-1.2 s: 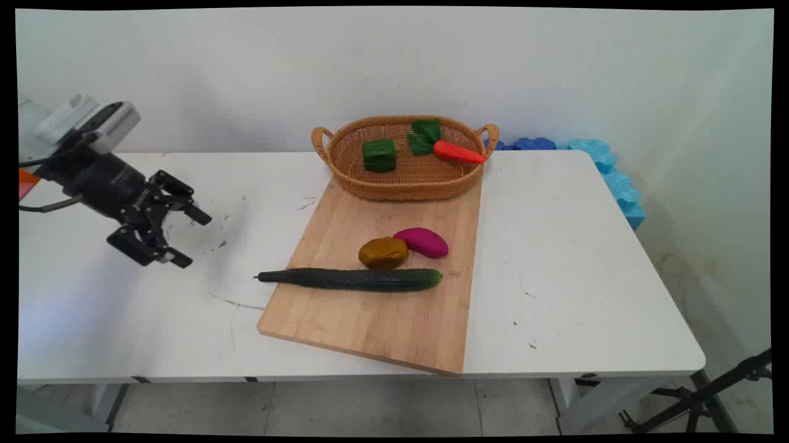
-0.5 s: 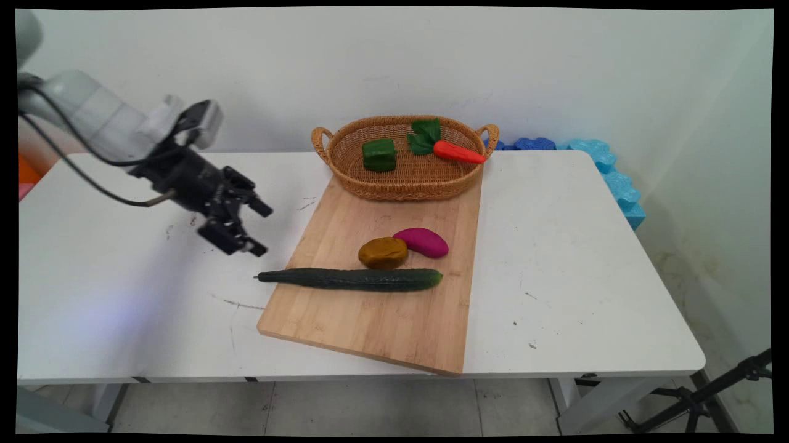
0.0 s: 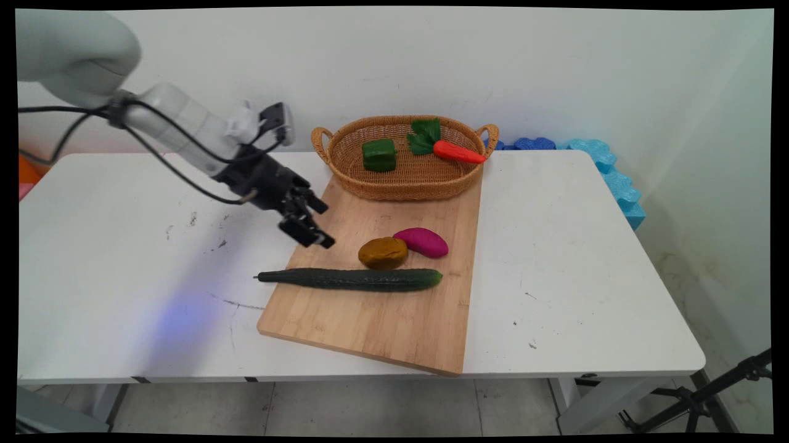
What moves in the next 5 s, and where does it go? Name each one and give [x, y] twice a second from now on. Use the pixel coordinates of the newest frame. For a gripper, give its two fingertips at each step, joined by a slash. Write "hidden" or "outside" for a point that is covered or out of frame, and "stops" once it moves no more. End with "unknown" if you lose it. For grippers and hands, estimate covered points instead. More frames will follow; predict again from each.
brown potato: [383, 253] [383, 253] [383, 253] [383, 253] [383, 250] [384, 239] [388, 220] [395, 194] [406, 162] [417, 137] [418, 142]
robot gripper: [325, 209]/[332, 244] [344, 217]/[353, 249] [362, 225]/[375, 255] [379, 233]/[396, 260] [379, 234]/[394, 258] [381, 226]/[394, 249] [385, 206]/[396, 231] [392, 181]/[402, 207] [403, 149]/[412, 176] [414, 121]/[422, 148] [417, 127]/[424, 152]

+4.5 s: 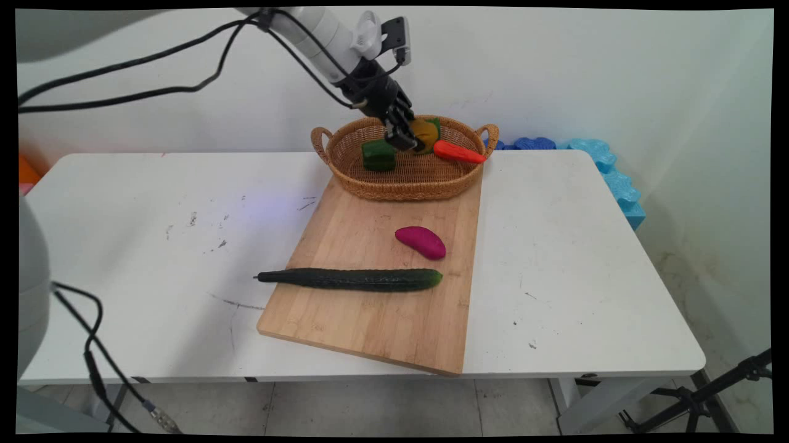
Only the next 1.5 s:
robot gripper: [414, 121]/[422, 148] [417, 127]/[423, 152] [420, 133]/[425, 156] [422, 138]/[427, 159]

